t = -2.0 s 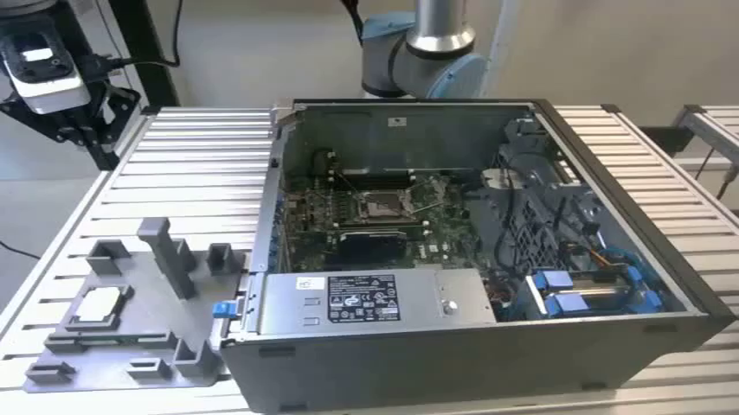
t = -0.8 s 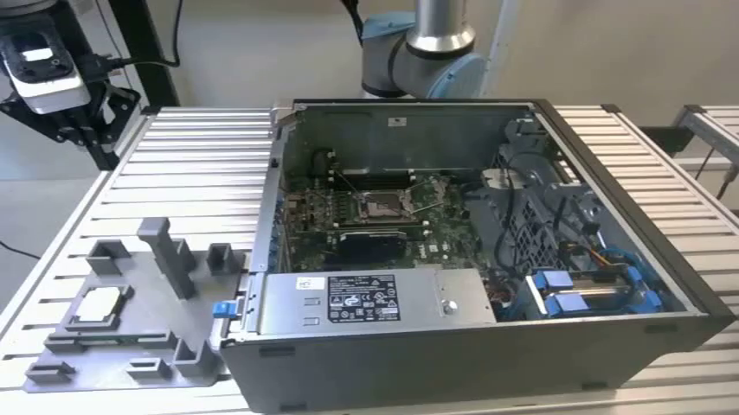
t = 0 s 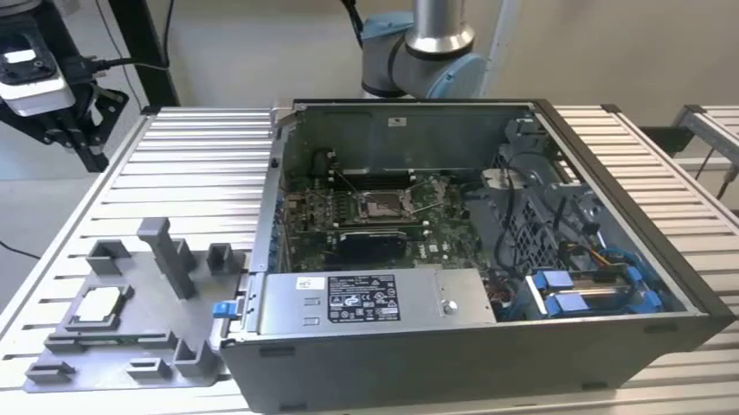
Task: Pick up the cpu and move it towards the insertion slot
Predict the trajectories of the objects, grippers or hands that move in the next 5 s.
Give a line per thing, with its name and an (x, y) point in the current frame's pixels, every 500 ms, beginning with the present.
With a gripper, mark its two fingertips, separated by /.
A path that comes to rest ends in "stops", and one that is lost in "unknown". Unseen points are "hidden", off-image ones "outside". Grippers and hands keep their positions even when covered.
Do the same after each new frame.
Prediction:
gripper: (96, 164)/(96, 164) (82, 168)/(82, 168) (65, 174)/(65, 174) (57, 182)/(57, 182) (46, 193)/(46, 193) (42, 200)/(42, 200) (42, 202)/(42, 202) (42, 202)/(42, 202) (42, 202)/(42, 202) (79, 193)/outside (79, 193)/outside

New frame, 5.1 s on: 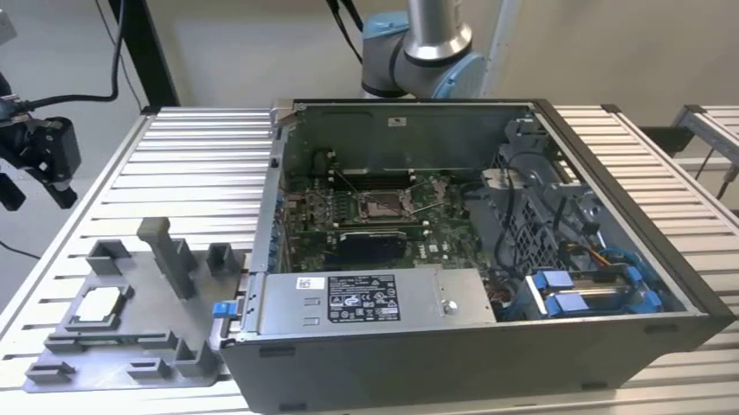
gripper: (79, 193)/outside (79, 193)/outside (81, 198)/outside (84, 204)/outside (87, 209)/(2, 211) (90, 215)/(7, 217) (93, 220)/(11, 222) (96, 226)/(15, 228) (99, 231)/(20, 233) (102, 236)/(24, 238) (105, 240)/(27, 242)

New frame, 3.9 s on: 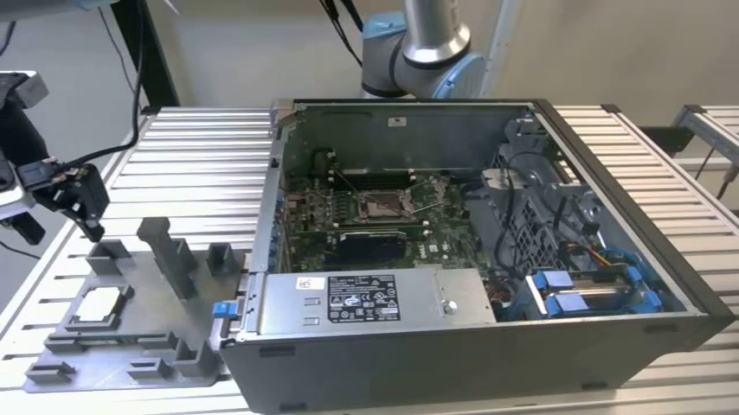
gripper: (99, 230)/(19, 232) (102, 235)/(23, 237) (104, 239)/(27, 241) (106, 244)/(30, 246) (108, 249)/(33, 252) (109, 253)/(34, 255) (108, 258)/(33, 260) (109, 263)/(34, 266) (110, 268)/(35, 271) (112, 274)/(38, 277) (113, 279)/(39, 282)

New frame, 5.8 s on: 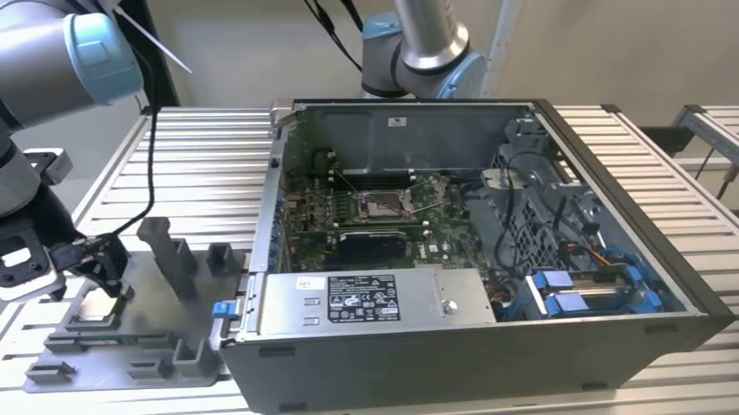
silver square CPU: (98, 304) (98, 304) (98, 304) (98, 304) (98, 304) (98, 304) (97, 304) (96, 303) (94, 301) (88, 294) (82, 289)
gripper: (115, 288)/(42, 291) (116, 292)/(43, 296) (118, 296)/(46, 299) (120, 298)/(48, 301) (121, 298)/(49, 301) (122, 297)/(51, 301) (122, 298)/(51, 301) (91, 304)/(91, 304) (89, 302)/(89, 302) (83, 295)/(83, 295) (79, 291)/(79, 291)

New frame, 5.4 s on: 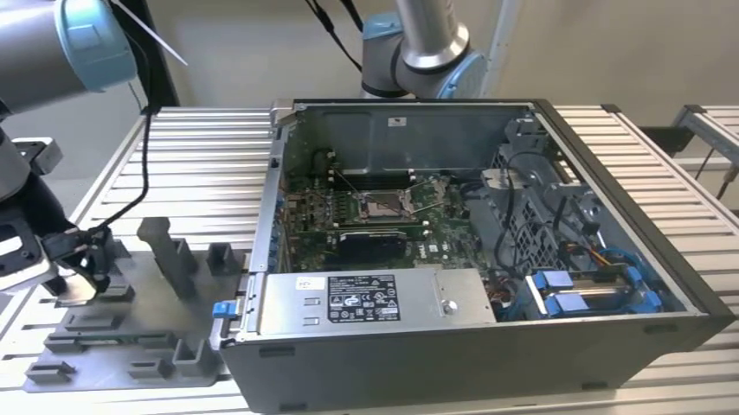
silver square CPU: (78, 286) (71, 280) (63, 273) (57, 266) (50, 261) (43, 256) (36, 252) (30, 248) (25, 244) stops
gripper: (76, 288)/(76, 288) (70, 283)/(70, 283) (63, 274)/(63, 274) (57, 267)/(57, 267) (51, 261)/(51, 261) (45, 256)/(45, 256) (40, 251)/(40, 251) (34, 245)/(34, 245) (30, 242)/(30, 242) stops

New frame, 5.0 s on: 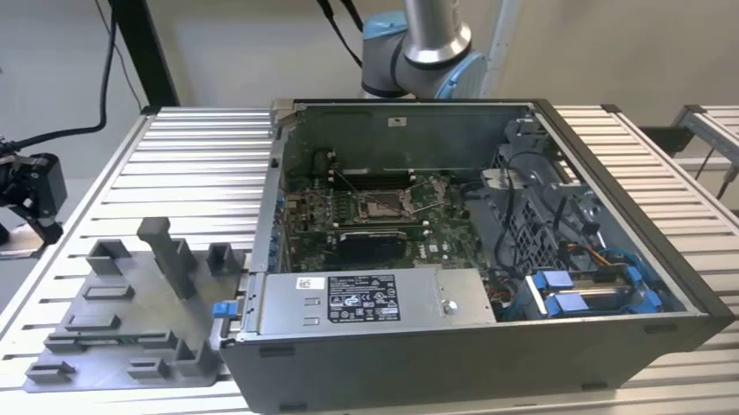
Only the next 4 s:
silver square CPU: (21, 241) (20, 240) (20, 239) (19, 238) (18, 237) (16, 235) (14, 232) (11, 230) (9, 227)
gripper: (26, 238)/(26, 238) (24, 237)/(24, 237) (24, 237)/(24, 237) (24, 237)/(24, 237) (22, 235)/(22, 235) (22, 234)/(22, 234) (22, 234)/(22, 234) (19, 232)/(19, 232) (15, 226)/(15, 226)

